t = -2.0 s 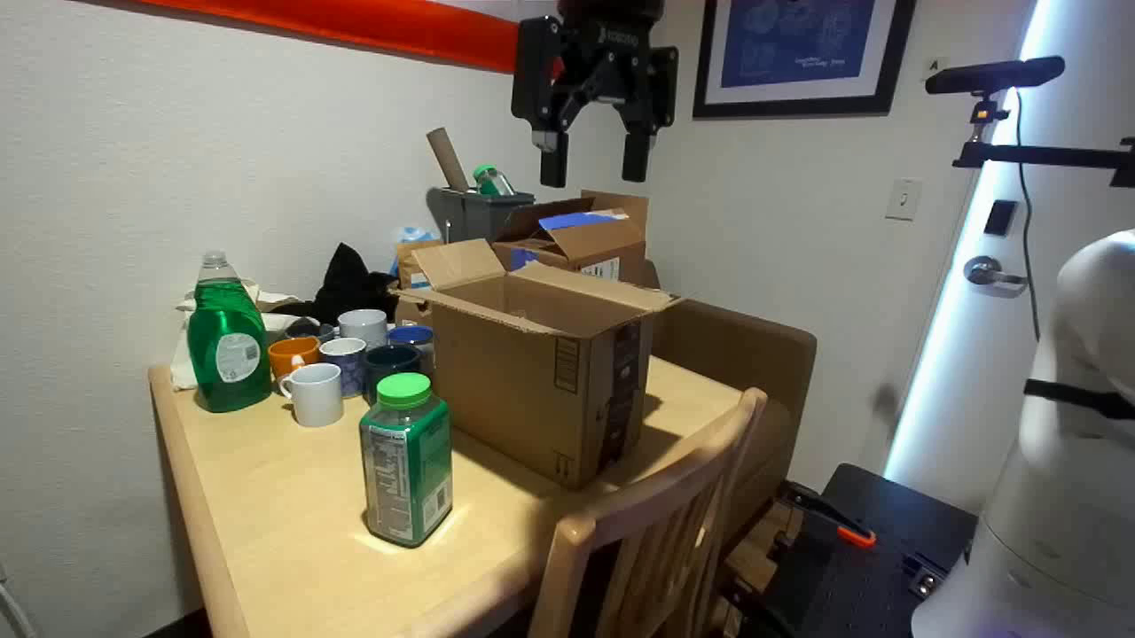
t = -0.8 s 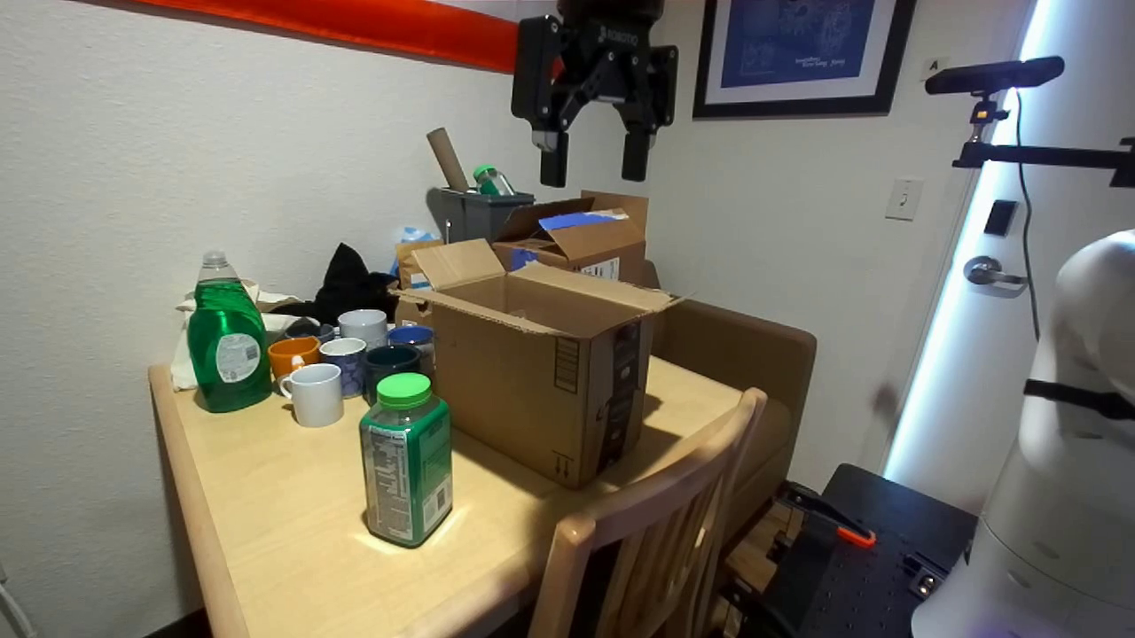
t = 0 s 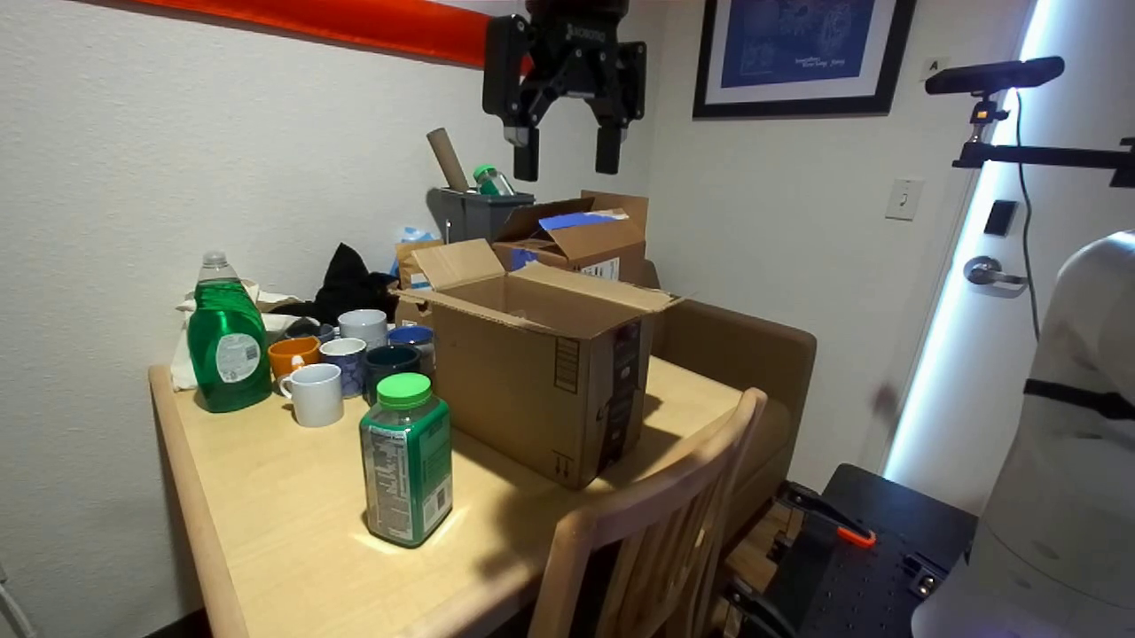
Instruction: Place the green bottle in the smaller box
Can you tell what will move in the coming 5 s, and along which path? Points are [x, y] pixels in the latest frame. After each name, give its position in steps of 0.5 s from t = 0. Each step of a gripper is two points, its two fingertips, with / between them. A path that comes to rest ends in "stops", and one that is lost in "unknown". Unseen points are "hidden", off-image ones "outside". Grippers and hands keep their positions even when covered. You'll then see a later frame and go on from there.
gripper: [599, 173]/[527, 178] [564, 168]/[491, 175] [544, 169]/[472, 179] [527, 178]/[455, 191] [516, 189]/[445, 203] [513, 182]/[443, 197] [500, 191]/[433, 210] [491, 212]/[426, 233] [476, 234]/[412, 257] [469, 249]/[405, 275] [471, 258]/[406, 284]

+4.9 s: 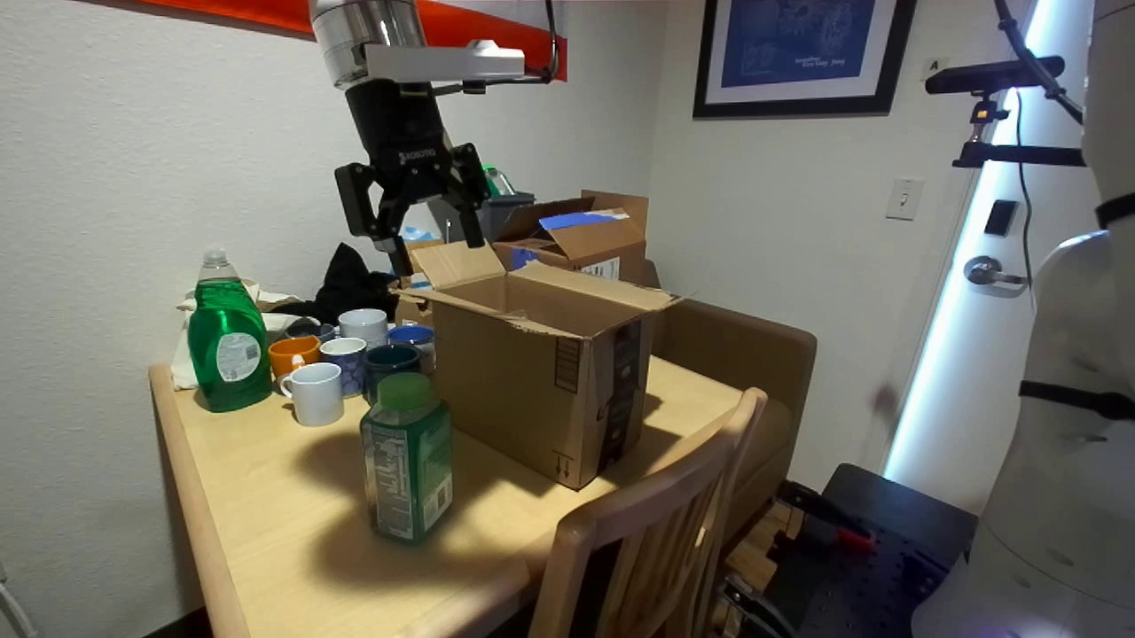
green bottle with green cap: [406, 463] [406, 463] [406, 463] [406, 463] [406, 463] [406, 463] [406, 463] [398, 460] [388, 457] [377, 450] [373, 400]
gripper: [471, 249]/[406, 274] [458, 310]/[392, 341] [440, 339]/[374, 371] [436, 350]/[371, 380] [432, 347]/[367, 376] [429, 356]/[363, 386] [432, 370]/[368, 402] [427, 385]/[381, 409] [423, 388]/[379, 410] [402, 371]/[354, 392] [395, 319]/[344, 336]

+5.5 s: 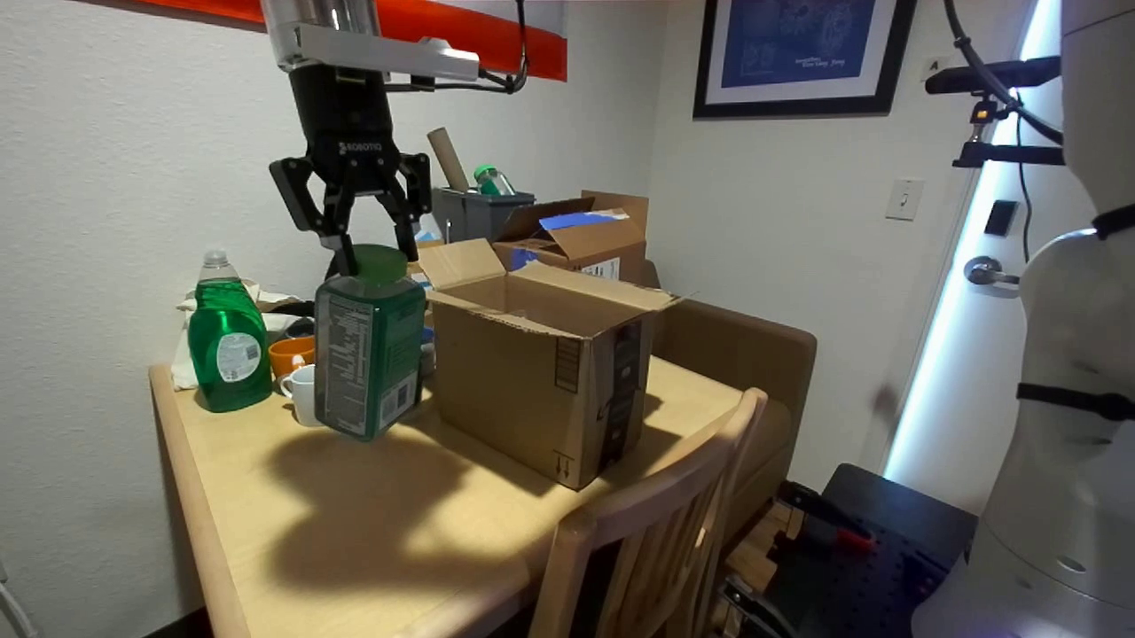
green bottle with green cap: [369, 346] [389, 270] [420, 231] [473, 230] [509, 240] [533, 251] [547, 263] [560, 276] [562, 299] [558, 327] [547, 339]
gripper: [405, 262]/[351, 274] [427, 191]/[374, 194] [461, 143]/[409, 141] [514, 159]/[469, 156] [551, 172]/[508, 169] [570, 187]/[531, 182] [581, 190]/[543, 186] [591, 205]/[555, 201] [602, 231]/[568, 229] [588, 272]/[554, 272] [578, 305]/[544, 307]

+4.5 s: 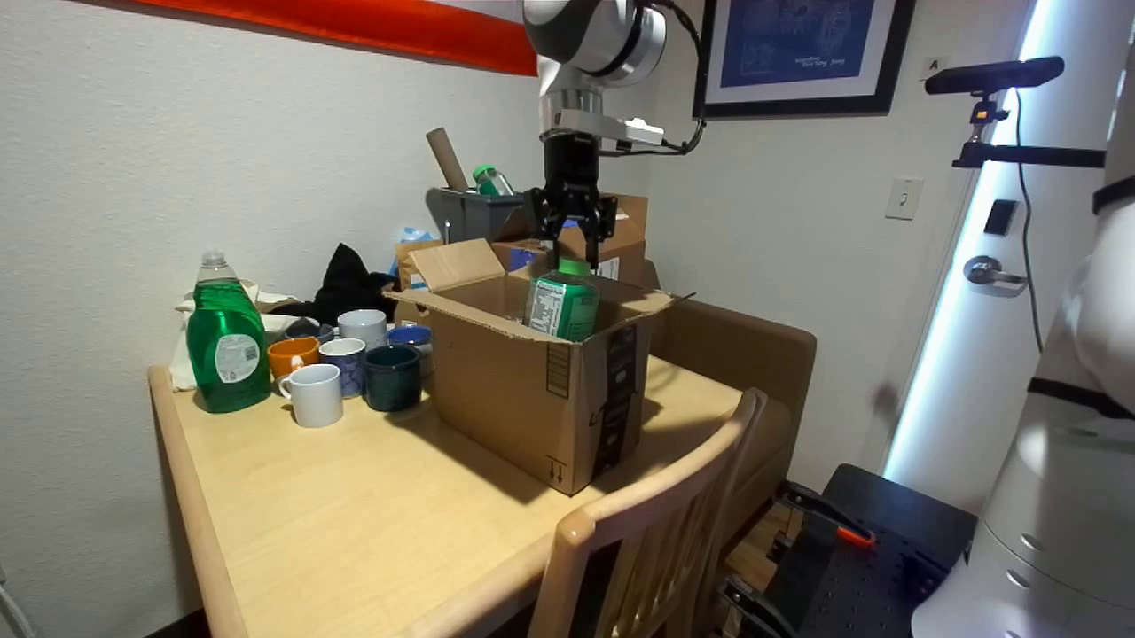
green bottle with green cap: [559, 326] [547, 338] [536, 350] [526, 357] [520, 355] stops
gripper: [589, 269]/[555, 269] [579, 302]/[545, 304] [573, 329]/[539, 333] [567, 345]/[534, 350] [564, 349]/[531, 354] [562, 349]/[526, 355] [563, 349]/[526, 355] [566, 337]/[515, 344] [565, 314]/[514, 319] [570, 297]/[518, 301] [576, 282]/[523, 284]

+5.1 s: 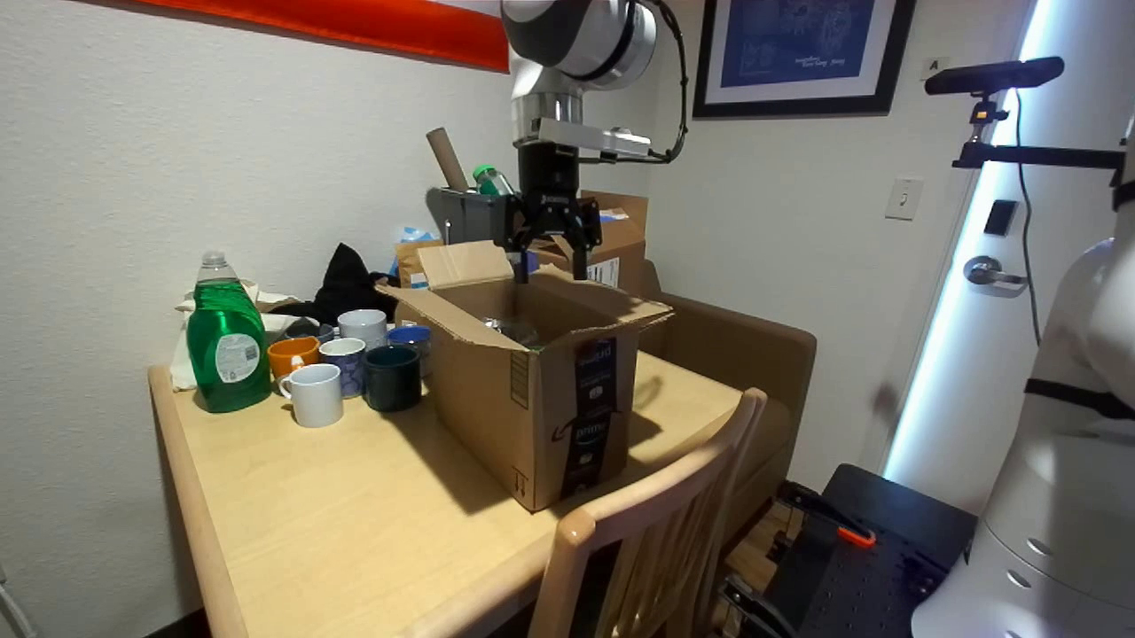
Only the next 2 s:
gripper: [577, 280]/[524, 283] [581, 273]/[527, 275] [586, 266]/[531, 268] [594, 265]/[539, 267] [598, 273]/[543, 276]

